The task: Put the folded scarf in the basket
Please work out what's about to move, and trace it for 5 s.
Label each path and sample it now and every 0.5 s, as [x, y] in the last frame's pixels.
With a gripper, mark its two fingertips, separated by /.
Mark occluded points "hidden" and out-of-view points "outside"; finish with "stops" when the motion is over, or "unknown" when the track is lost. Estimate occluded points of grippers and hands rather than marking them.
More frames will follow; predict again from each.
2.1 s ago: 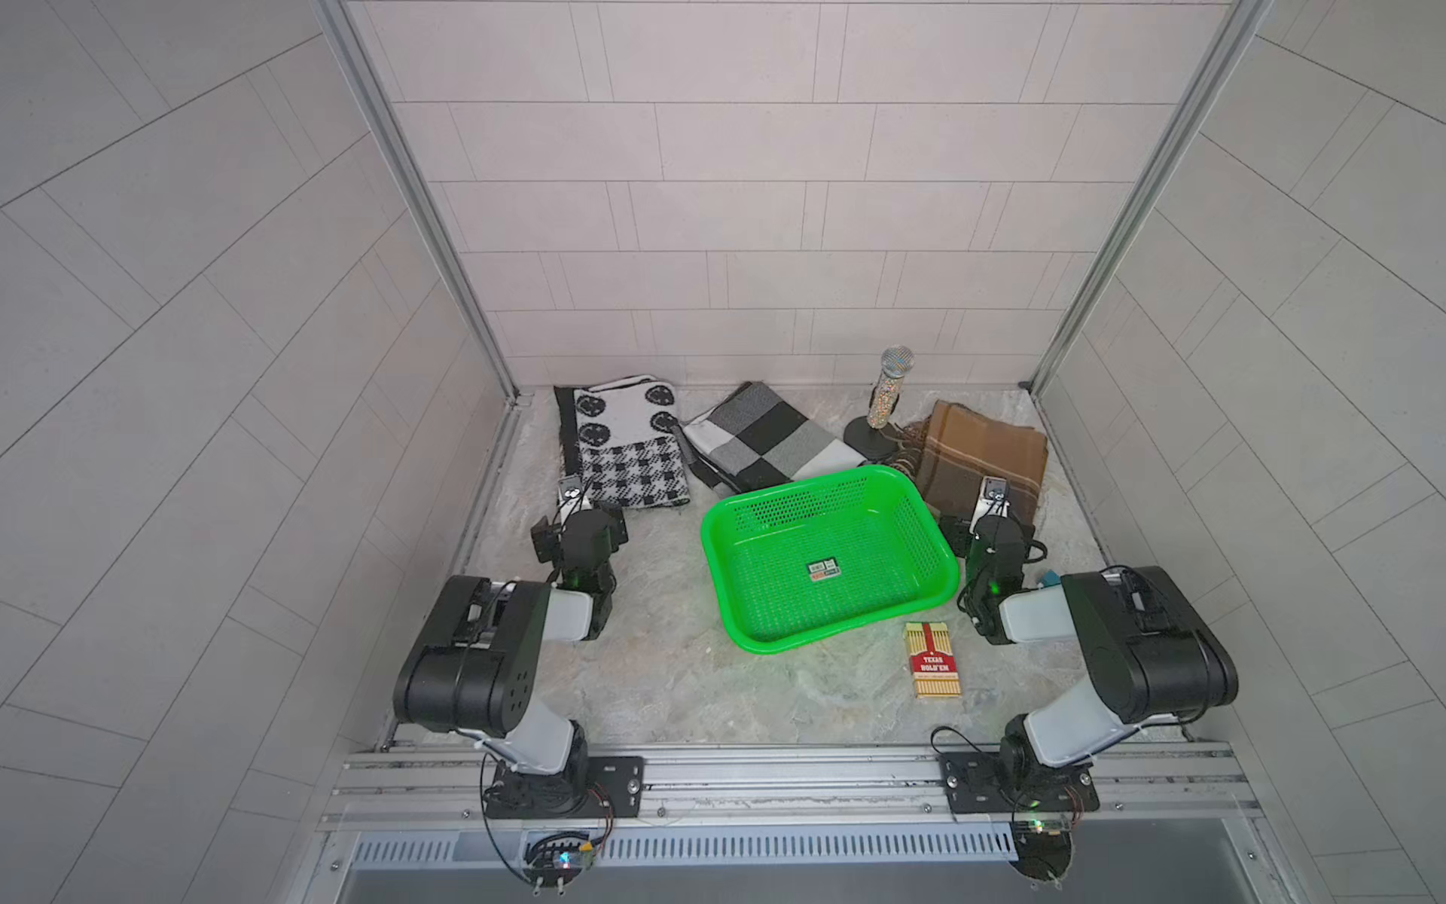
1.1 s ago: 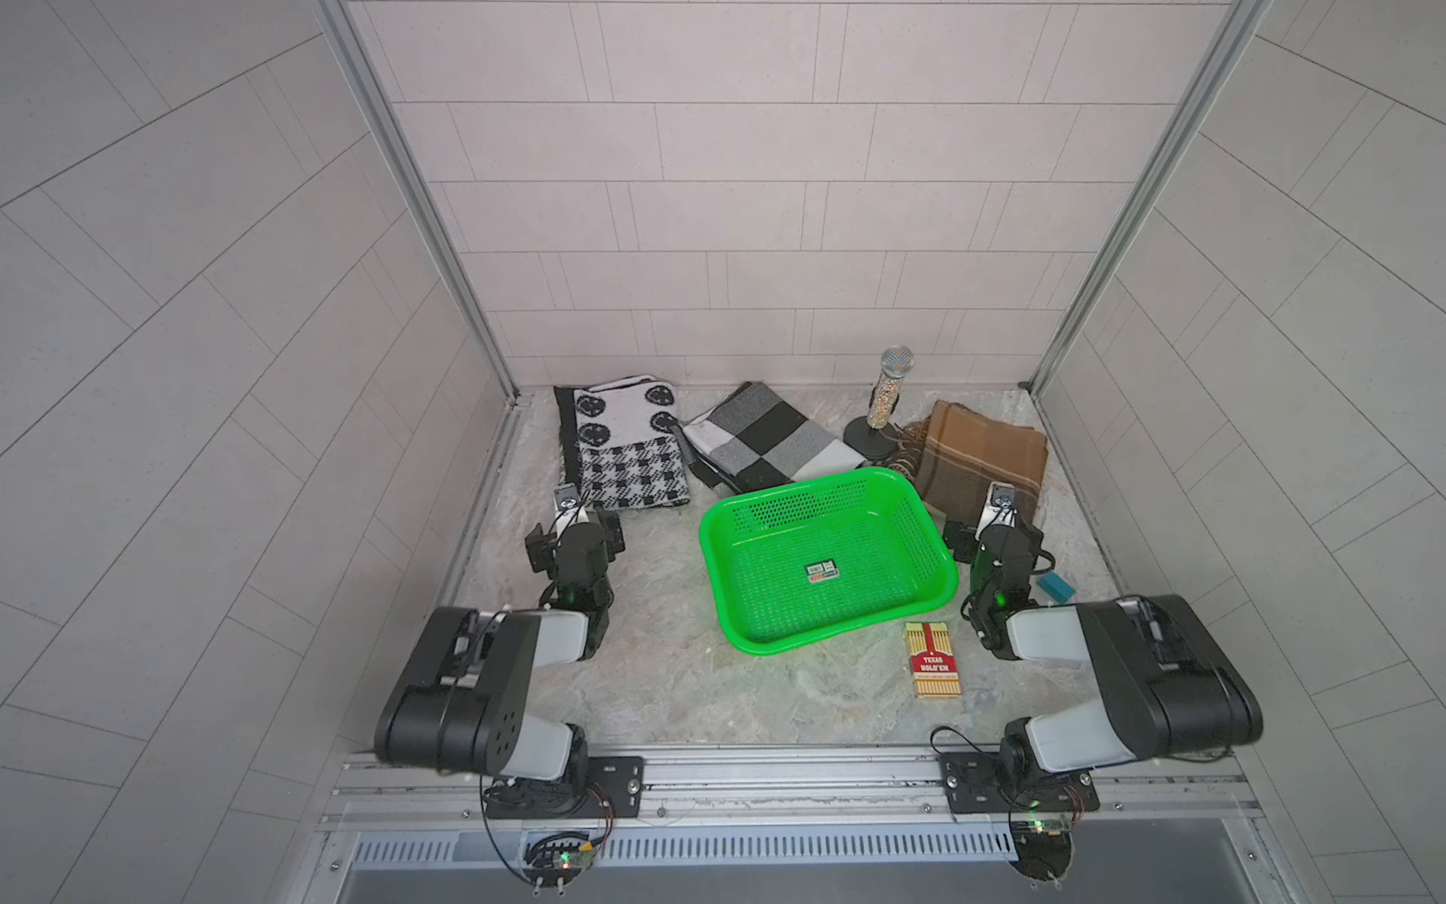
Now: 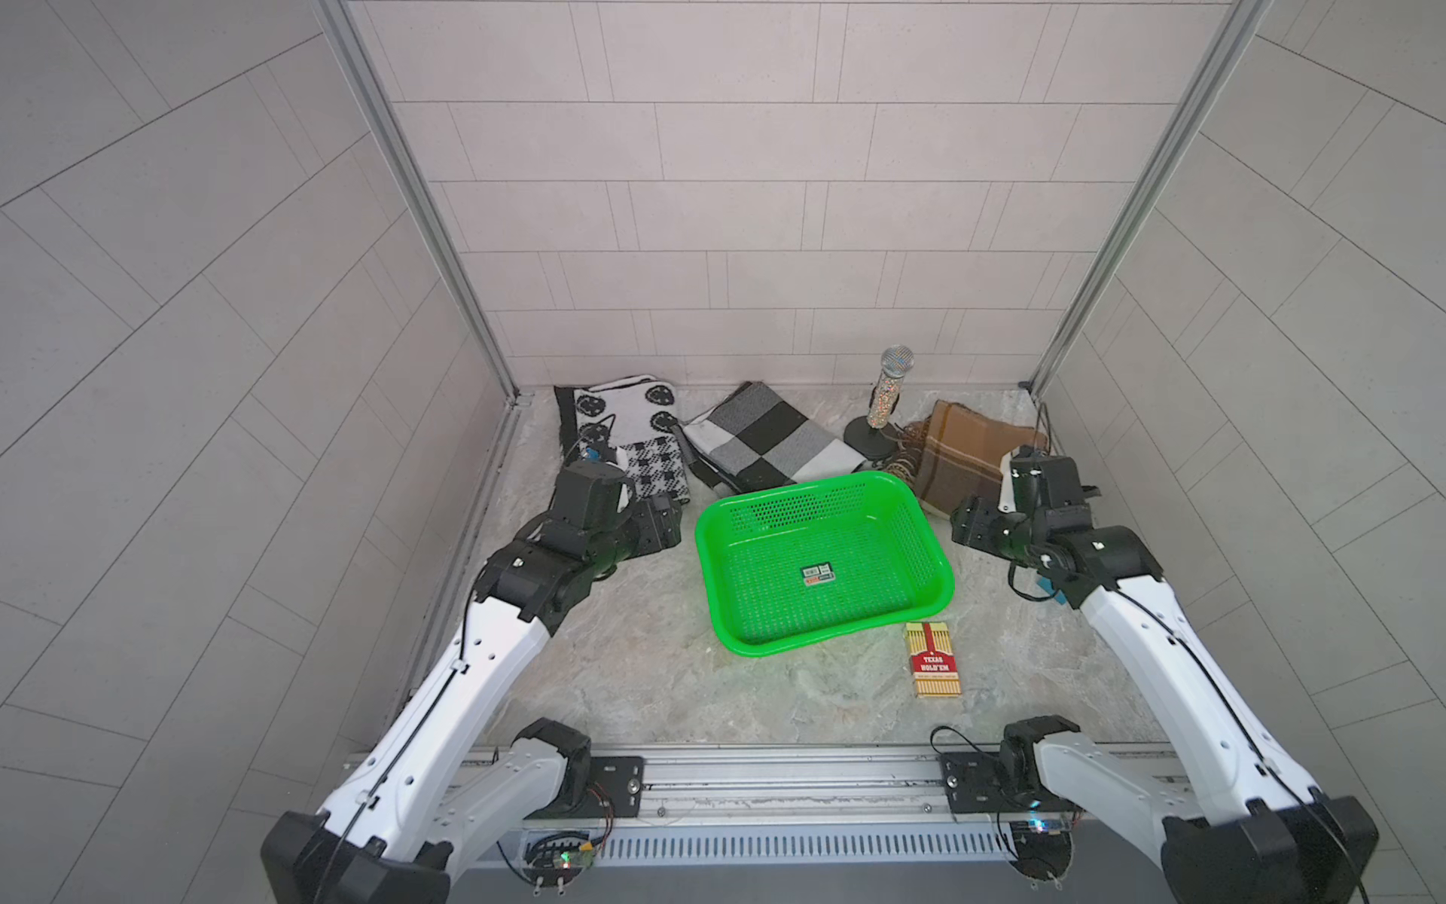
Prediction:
green plastic basket: [822, 563] [819, 562] [769, 562] [715, 613] [690, 615] stops
grey and black checked scarf: [768, 452] [768, 452] [768, 452] [768, 452] [768, 452] [768, 452] [767, 452] [765, 452] [763, 455] [779, 477] [822, 524]
left gripper: [676, 542]/[673, 515] [680, 550]/[678, 523] [674, 556]/[672, 529] [664, 554]/[662, 527] [664, 554]/[662, 527] [662, 554]/[660, 527] [663, 554]/[661, 527] [664, 554]/[662, 527] [666, 553]/[664, 526] [681, 543]/[679, 516] [721, 511]/[721, 484]
right gripper: [953, 538]/[958, 513] [921, 552]/[926, 530] [880, 569]/[880, 557] [837, 621]/[837, 609] [819, 626]/[820, 612] [829, 584]/[835, 557] [818, 542]/[817, 518] [808, 508]/[802, 488] [805, 507]/[803, 498] [829, 525]/[827, 516] [886, 560]/[886, 551]

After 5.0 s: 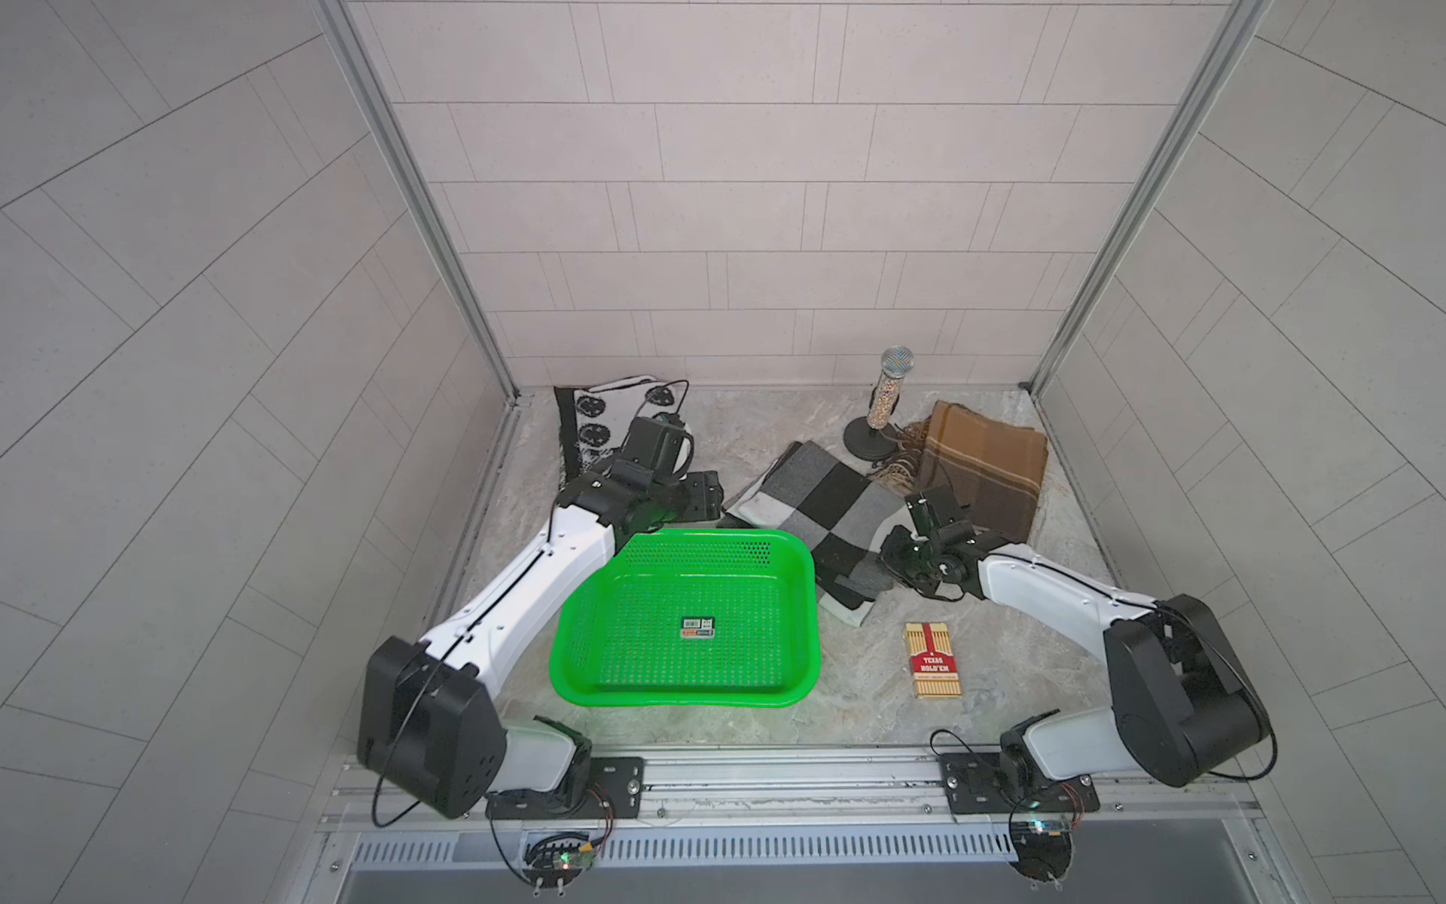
grey and black checked scarf: [822, 524] [826, 527] [829, 529] [830, 529] [831, 529] [831, 529] [834, 529] [838, 502] [818, 472] [739, 529] [692, 592]
left gripper: [721, 511]/[721, 484] [753, 487]/[759, 465] [784, 495]/[798, 479] [787, 498]/[801, 481] [791, 502]/[804, 483] [789, 502]/[800, 486] [791, 497]/[798, 490] [795, 461]/[802, 454] [780, 425]/[784, 418] [691, 481]/[694, 473] [638, 551]/[640, 542]
right gripper: [886, 560]/[886, 551] [896, 571]/[899, 546] [915, 570]/[922, 542] [906, 571]/[911, 543] [898, 572]/[900, 545] [890, 563]/[895, 540] [895, 551]/[897, 542] [897, 513]/[899, 504] [888, 481]/[890, 472] [822, 527]/[824, 518] [776, 577]/[778, 568]

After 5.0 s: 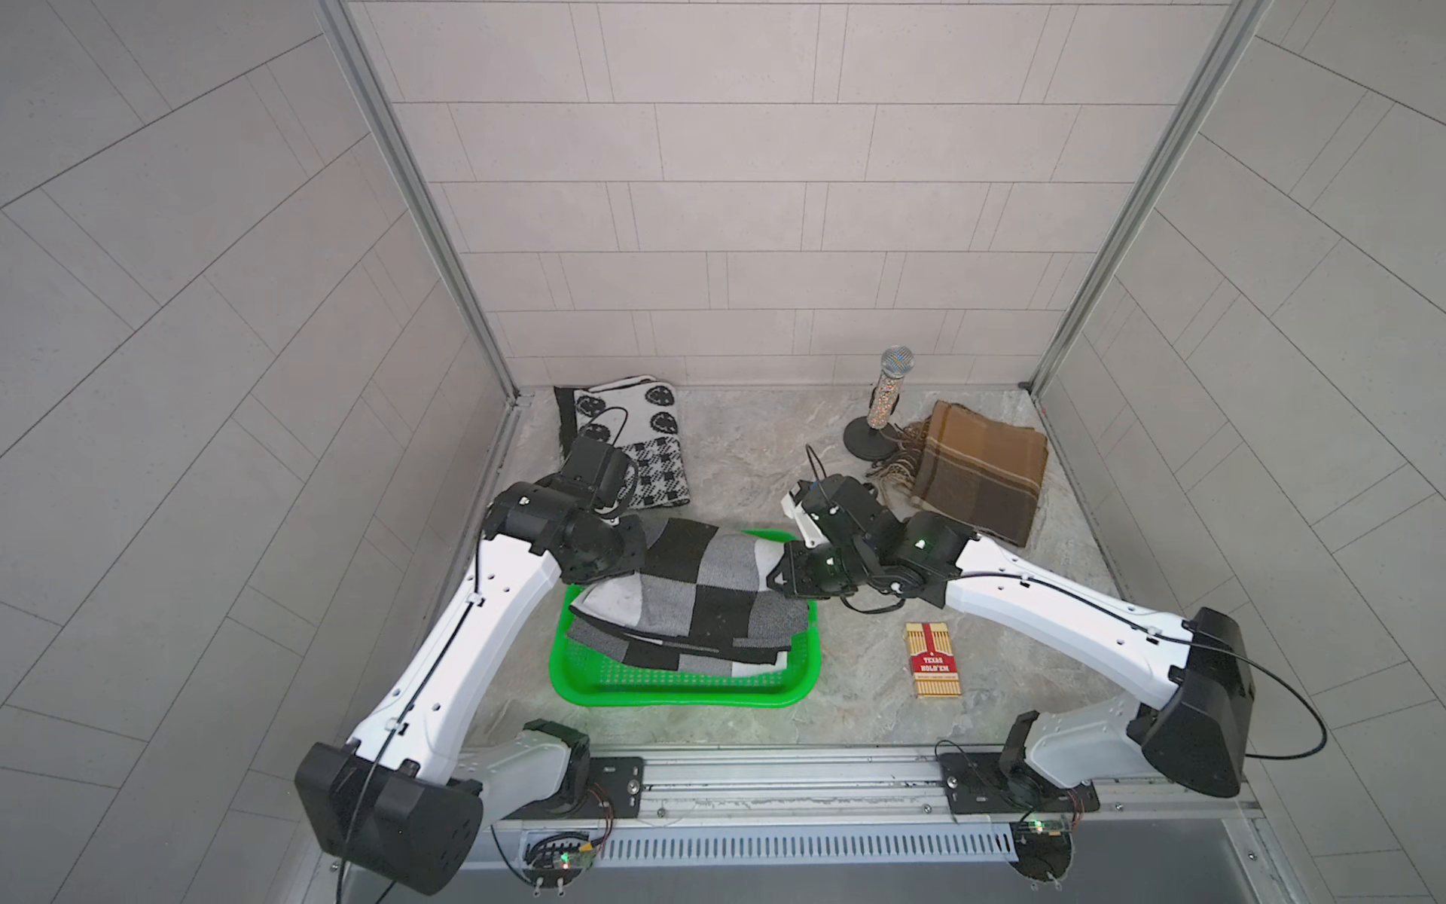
green plastic basket: [687, 615] [686, 614] [687, 612] [693, 610] [691, 610] [691, 610] [689, 610] [687, 607] [690, 607] [715, 609] [767, 610]
grey and black checked scarf: [689, 597] [675, 602] [681, 617] [682, 616] [682, 615] [682, 617] [681, 617] [681, 615] [686, 612] [710, 614] [760, 618]
left gripper: [635, 556]/[637, 547] [623, 574]/[626, 565] [620, 606]/[626, 595] [610, 602]/[622, 584] [602, 589]/[618, 570] [624, 611]/[639, 593] [624, 615]/[640, 597] [626, 609]/[642, 591] [624, 608]/[640, 590] [611, 590]/[628, 570] [588, 541]/[607, 519]
right gripper: [773, 581]/[775, 572] [757, 588]/[759, 579] [756, 606]/[757, 594] [758, 610]/[760, 588] [762, 606]/[761, 581] [741, 622]/[734, 598] [740, 610]/[734, 585] [721, 603]/[716, 578] [741, 616]/[735, 591] [781, 611]/[774, 587] [836, 599]/[831, 576]

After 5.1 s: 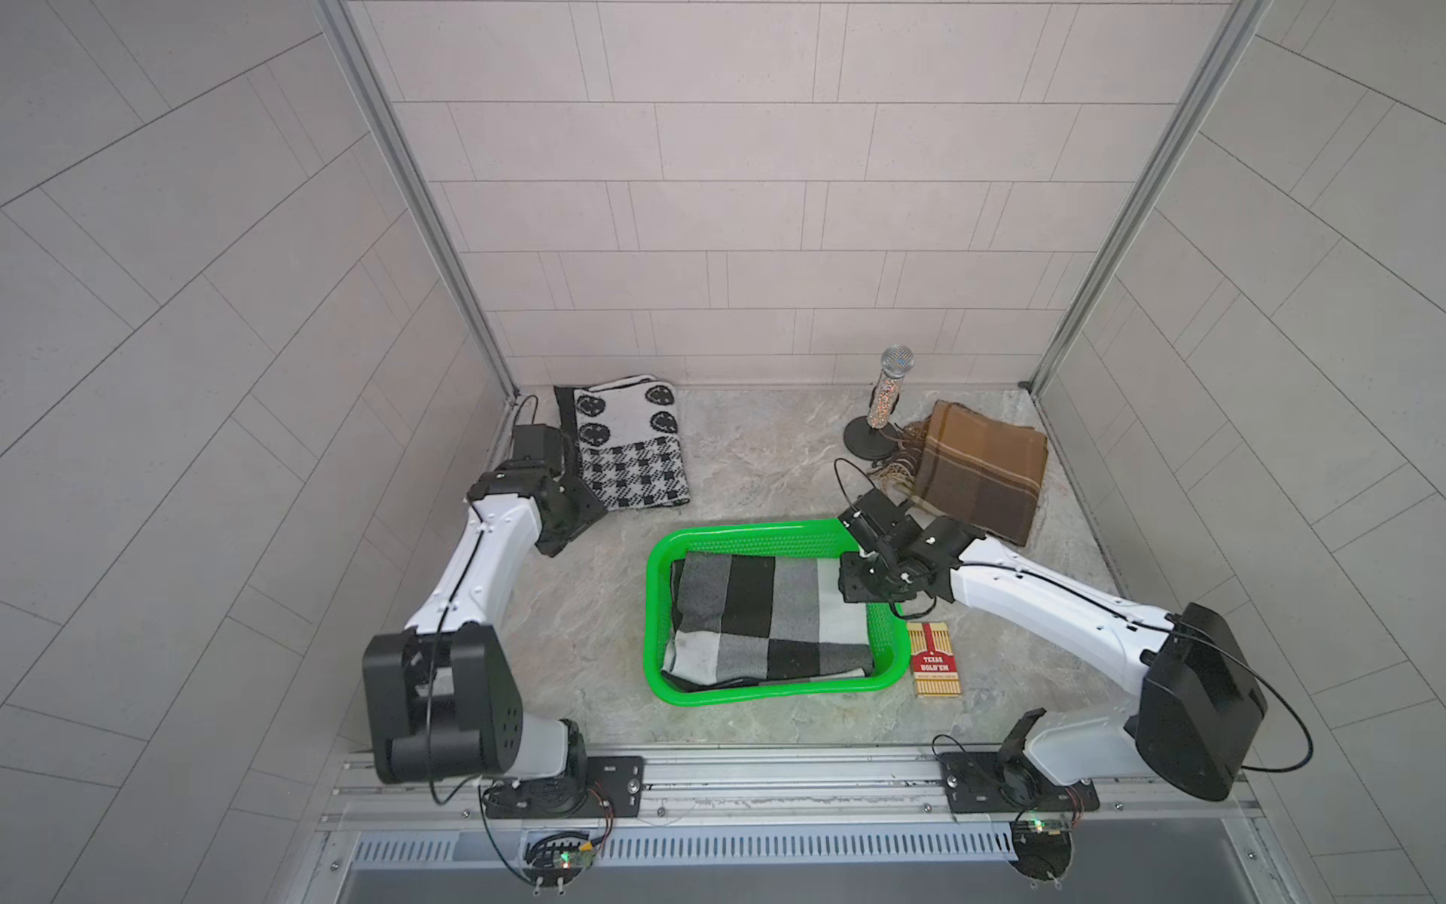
smiley and houndstooth scarf: [621, 445] [621, 445] [629, 451] [650, 460] [672, 468] [676, 469] [676, 474] [676, 479] [676, 485] stops
left gripper: [583, 531]/[603, 508] [550, 497]/[567, 469] [580, 514]/[594, 491] [627, 528]/[639, 508] [659, 536]/[672, 513] [622, 523]/[638, 489] [609, 510]/[624, 477] [595, 496]/[609, 464] [585, 493]/[599, 461] [585, 502]/[600, 470] [603, 501]/[614, 475]
right gripper: [847, 597]/[843, 574] [829, 574]/[827, 549] [817, 557]/[815, 531] [794, 528]/[792, 501] [768, 500]/[766, 473] [758, 493]/[758, 466] [761, 487]/[761, 461] [764, 481]/[764, 455] [762, 477]/[763, 451] [752, 478]/[754, 450] [741, 483]/[743, 459]

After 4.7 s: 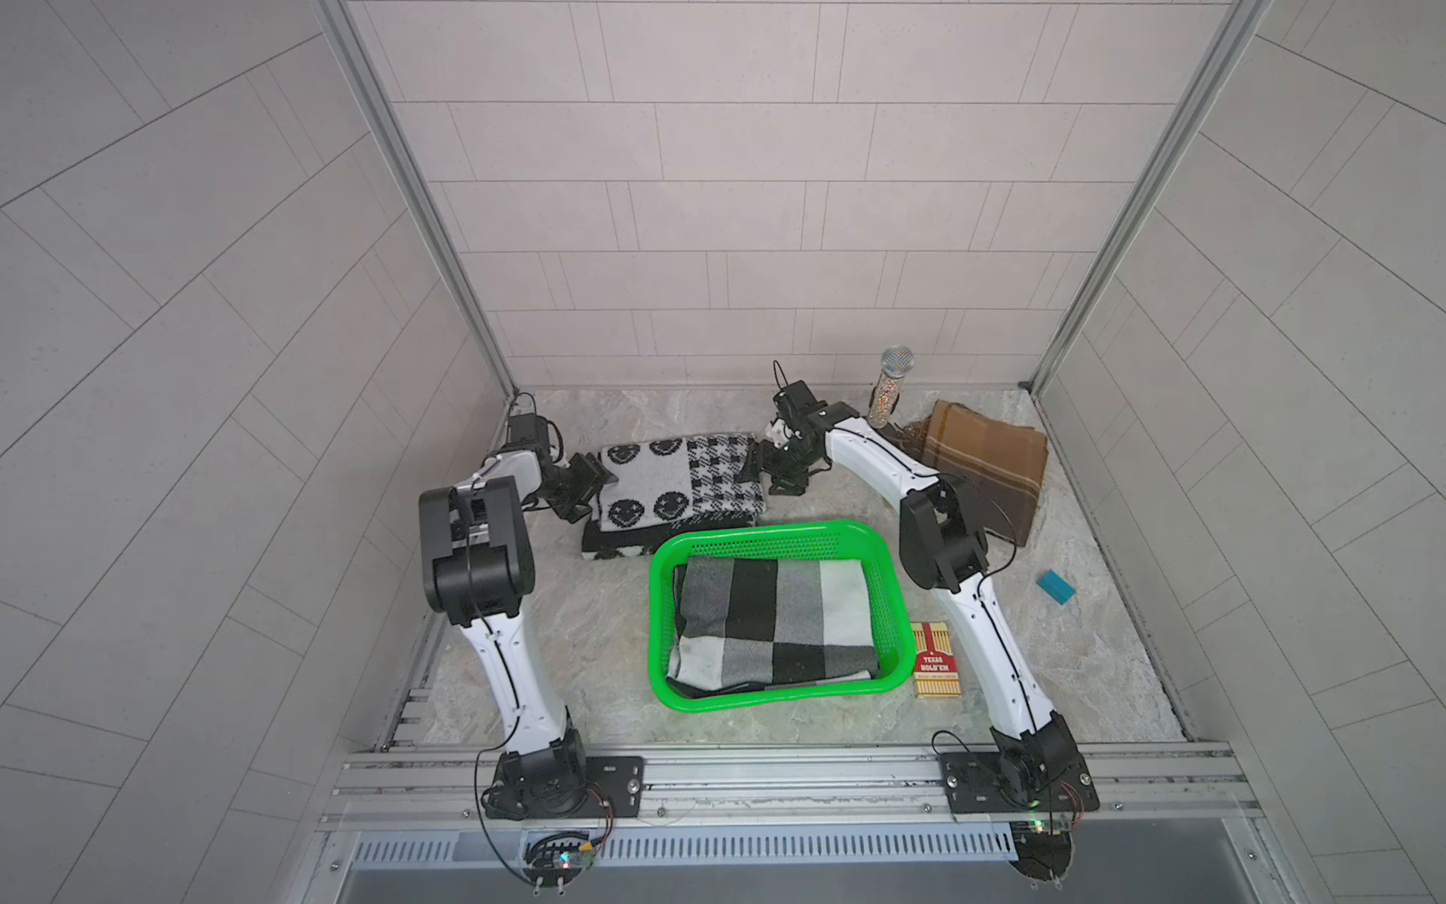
smiley and houndstooth scarf: [676, 493] [676, 491] [678, 488] [680, 468] [687, 438] [731, 474] [780, 572] [784, 599] stops
left gripper: [594, 502]/[608, 470] [608, 500]/[618, 478] [619, 490]/[621, 481] [621, 456]/[624, 447] [624, 427]/[626, 418] [658, 468]/[660, 459] [696, 567]/[698, 558] [705, 588]/[707, 579] [703, 601]/[706, 592] [699, 609]/[703, 594] [675, 588]/[684, 563]
right gripper: [746, 479]/[748, 452] [738, 485]/[740, 464] [741, 479]/[743, 470] [742, 443]/[744, 434] [751, 415]/[754, 406] [801, 447]/[803, 438] [852, 542]/[854, 533] [856, 575]/[858, 566] [855, 586]/[855, 577] [854, 593]/[854, 575] [875, 580]/[875, 553]

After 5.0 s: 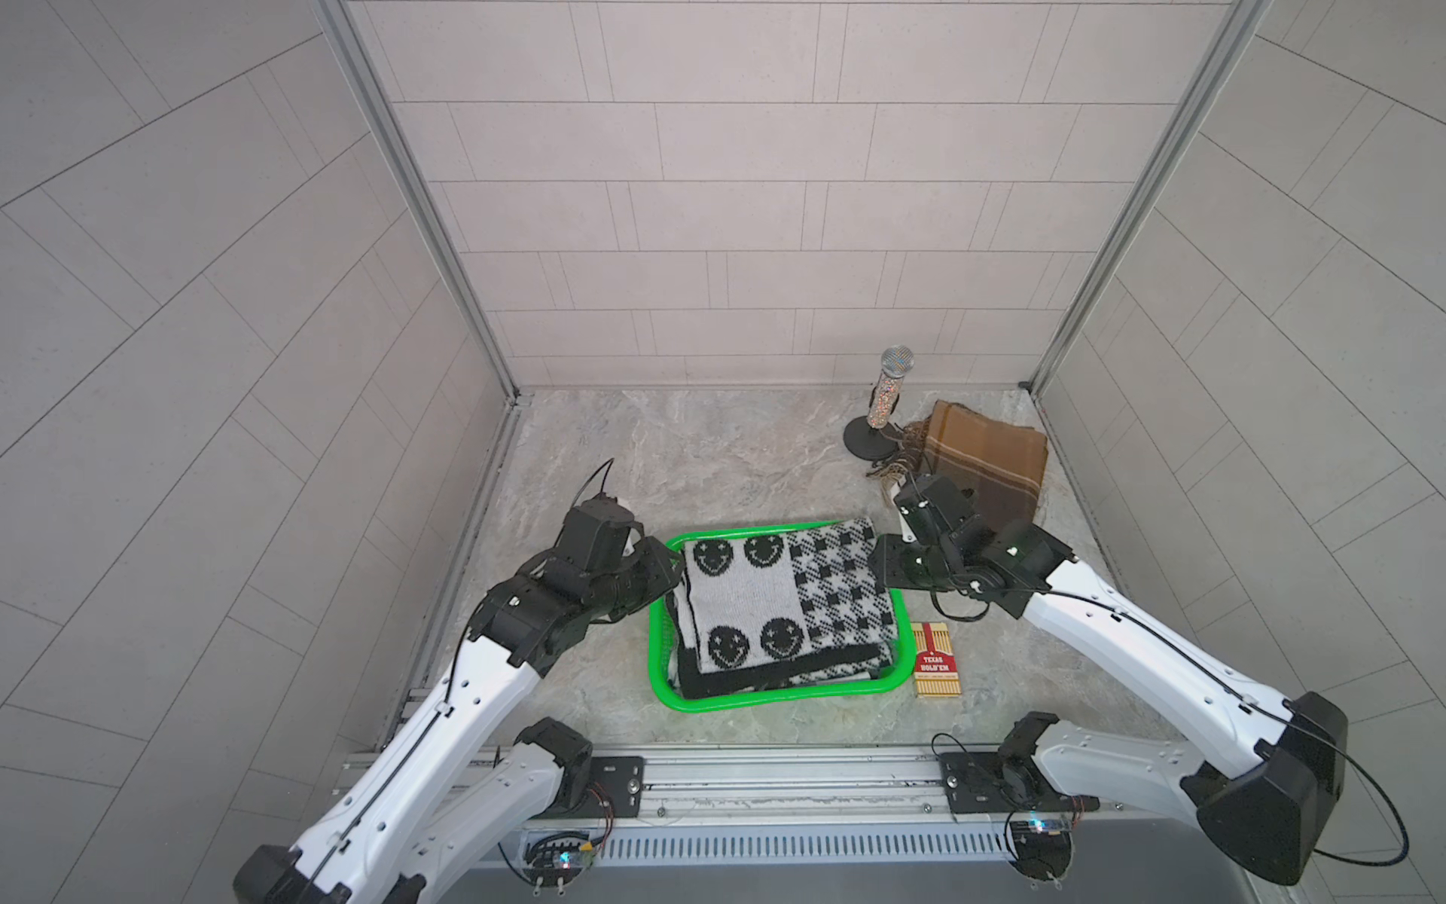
green plastic basket: [782, 615] [782, 615] [777, 615] [732, 609] [689, 599] stops
smiley and houndstooth scarf: [782, 608] [782, 612] [777, 612] [734, 604] [694, 597] stops
brown fringed scarf: [974, 470] [974, 470] [974, 470] [974, 470] [973, 471] [972, 474] [969, 477] [950, 487] [931, 524] stops
left gripper: [673, 585]/[682, 560] [692, 627]/[705, 604] [680, 633]/[694, 610] [641, 616]/[652, 591] [612, 591]/[626, 567] [635, 565]/[649, 540] [650, 562]/[664, 538] [655, 567]/[668, 544] [673, 567]/[687, 542] [696, 550]/[709, 525] [717, 521]/[731, 496]
right gripper: [877, 579]/[877, 551] [850, 601]/[848, 576] [847, 590]/[845, 565] [933, 520]/[936, 496] [939, 481]/[945, 457] [909, 471]/[914, 450] [897, 468]/[900, 458] [897, 493]/[899, 484] [877, 540]/[879, 531] [883, 547]/[887, 528] [901, 507]/[909, 483]

